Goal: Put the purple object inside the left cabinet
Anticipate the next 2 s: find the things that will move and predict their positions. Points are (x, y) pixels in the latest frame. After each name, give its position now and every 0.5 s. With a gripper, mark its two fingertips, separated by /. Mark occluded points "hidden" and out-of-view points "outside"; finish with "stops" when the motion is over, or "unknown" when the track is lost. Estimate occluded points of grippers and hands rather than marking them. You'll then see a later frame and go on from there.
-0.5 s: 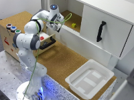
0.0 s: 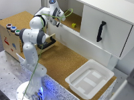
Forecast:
purple cube: (58, 20) (63, 20) (65, 21) stops
gripper: (60, 19)/(58, 17) (64, 19)/(62, 18) (65, 18)/(63, 17) (63, 16)/(59, 13) (57, 17)/(53, 14)

